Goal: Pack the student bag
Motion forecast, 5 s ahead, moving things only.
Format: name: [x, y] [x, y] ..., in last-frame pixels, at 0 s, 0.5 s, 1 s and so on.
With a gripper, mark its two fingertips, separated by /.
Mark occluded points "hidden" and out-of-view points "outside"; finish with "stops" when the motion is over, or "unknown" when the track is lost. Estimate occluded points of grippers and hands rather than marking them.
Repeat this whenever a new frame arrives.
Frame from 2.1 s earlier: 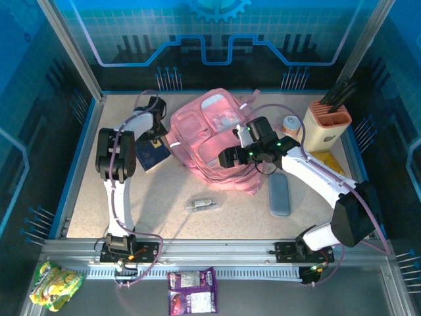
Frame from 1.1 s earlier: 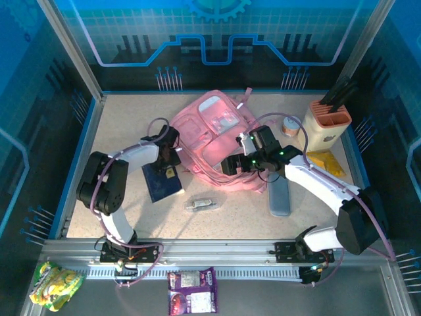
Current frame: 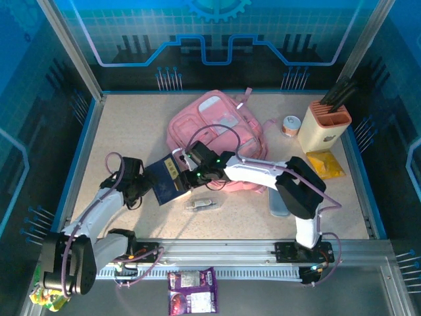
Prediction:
robot's left gripper: [137, 196]/[152, 181] [148, 191]/[160, 179] [151, 189]/[162, 177] [155, 188]/[165, 177] [155, 189]/[165, 178] [147, 195]/[158, 184] stops
robot's right gripper: [179, 187]/[189, 183] [178, 186]/[190, 181] [174, 199]/[187, 193] [178, 187]/[192, 183] [174, 189]/[187, 185] [173, 188]/[185, 186] [168, 189]/[180, 186] [164, 183]/[174, 180] [169, 183]/[181, 181] [170, 187]/[181, 184] [171, 186]/[179, 184]

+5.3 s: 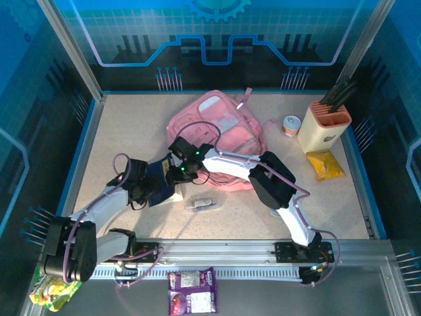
dark blue book: [162, 182] [160, 174] [157, 167] [176, 141] [187, 136] [196, 131] [204, 129] [203, 128] [220, 134] [257, 145] [276, 151]
robot's left gripper: [147, 195]/[157, 185] [147, 195]/[157, 185] [137, 179]/[150, 165] [149, 159]/[159, 147] [178, 152]/[183, 147] [188, 146]/[189, 145] [198, 143]/[198, 142] [196, 142]/[197, 142] [194, 150]/[201, 146] [207, 153]/[222, 157] [230, 150]/[243, 161]
robot's right gripper: [170, 184]/[177, 183] [171, 184]/[173, 183] [167, 175]/[168, 175] [189, 147]/[189, 147] [202, 142]/[202, 143] [210, 139]/[217, 144] [212, 142]/[216, 148] [214, 142]/[215, 145] [225, 147]/[225, 147] [264, 157]/[265, 157] [280, 165]/[281, 166]

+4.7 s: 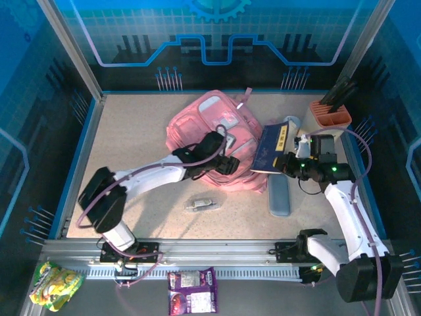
dark blue book: [272, 149] [278, 152] [278, 152] [264, 156] [237, 149] [216, 144] hidden hidden hidden hidden hidden
pink backpack: [217, 142] [217, 142] [216, 142] [212, 140] [210, 140] [209, 141] stops
robot's left gripper: [220, 154]/[234, 162] [235, 151]/[247, 163] [238, 156]/[238, 156] [221, 128]/[221, 129] [213, 127]/[213, 128] [211, 128]/[212, 128] [212, 129]/[212, 130] [212, 129]/[213, 129] [216, 134]/[219, 135] [181, 148]/[195, 144] [159, 170]/[168, 160]
robot's right gripper: [275, 163]/[276, 164] [280, 166]/[281, 167] [280, 166]/[281, 166] [269, 170]/[271, 171] [231, 170]/[232, 171] [216, 151]/[224, 155] [221, 171]/[223, 172] [223, 150]/[225, 150] [234, 160]/[240, 160] [223, 179]/[233, 176] [218, 194]/[229, 193]

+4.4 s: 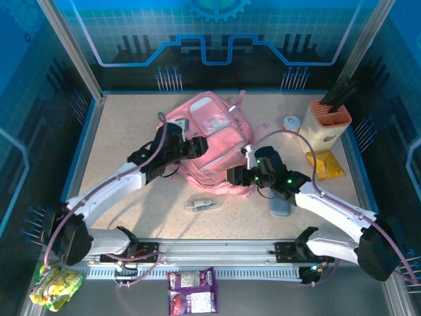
pink backpack: [207, 142] [207, 142] [207, 142] [200, 139] [184, 134] [185, 134] [187, 135] [188, 135] [187, 134] [187, 135] [193, 135]
robot's left gripper: [191, 145]/[205, 143] [158, 170]/[169, 159] [166, 166]/[172, 159] [170, 157]/[170, 157] [179, 169]/[179, 169] [183, 169]/[183, 169] [183, 169]/[183, 169] [183, 168]/[183, 168] [180, 167]/[181, 167] [170, 165]/[170, 165] [163, 158]/[163, 158]
robot's right gripper: [227, 173]/[236, 171] [218, 194]/[228, 192] [219, 196]/[230, 195] [217, 184]/[230, 183] [215, 159]/[231, 157] [200, 182]/[211, 177] [195, 176]/[203, 171] [199, 171]/[200, 171] [211, 170]/[212, 169] [233, 160]/[234, 160] [224, 180]/[225, 180]

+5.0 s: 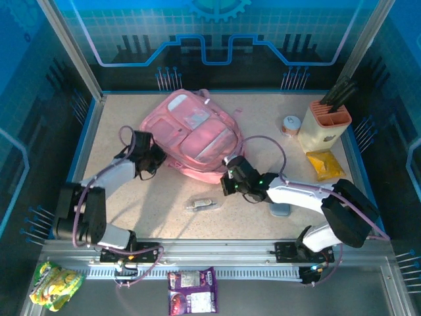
pink backpack: [193, 135] [199, 136] [205, 136] [200, 136] [196, 135] [191, 135] [198, 135] [201, 134] [201, 134] [200, 133] [197, 131]
robot's left gripper: [163, 157]/[163, 157] [165, 159]/[174, 148] [193, 179]/[198, 170] [199, 177]/[199, 177] [170, 167]/[171, 167] [161, 157]/[161, 157] [155, 147]/[161, 141] [164, 167]/[175, 154] [189, 181]/[195, 167] [199, 178]/[203, 169] [185, 172]/[186, 171]
robot's right gripper: [224, 181]/[224, 180] [211, 188]/[212, 188] [211, 189]/[212, 189] [212, 188]/[212, 187] [231, 176]/[232, 176] [229, 170]/[230, 170] [212, 177]/[213, 177] [211, 179]/[211, 179] [210, 179]/[211, 179] [209, 179]/[210, 179] [217, 170]/[218, 170]

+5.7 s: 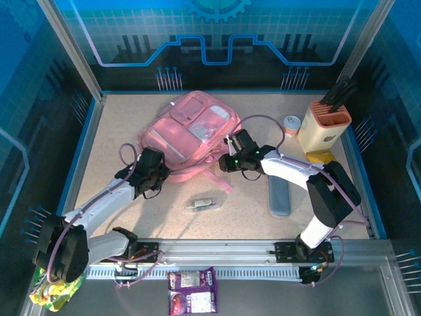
robot's left gripper: [162, 175]/[165, 171] [170, 176]/[181, 167] [184, 170]/[197, 161] [197, 173]/[207, 167] [191, 172]/[198, 168] [183, 166]/[200, 160] [203, 159]/[220, 156] [204, 152]/[216, 150] [207, 149]/[212, 148] [208, 151]/[212, 150] [205, 149]/[206, 149]
robot's right gripper: [222, 164]/[228, 163] [215, 144]/[224, 147] [214, 141]/[222, 144] [218, 138]/[218, 138] [221, 138]/[221, 139] [219, 138]/[219, 138] stops

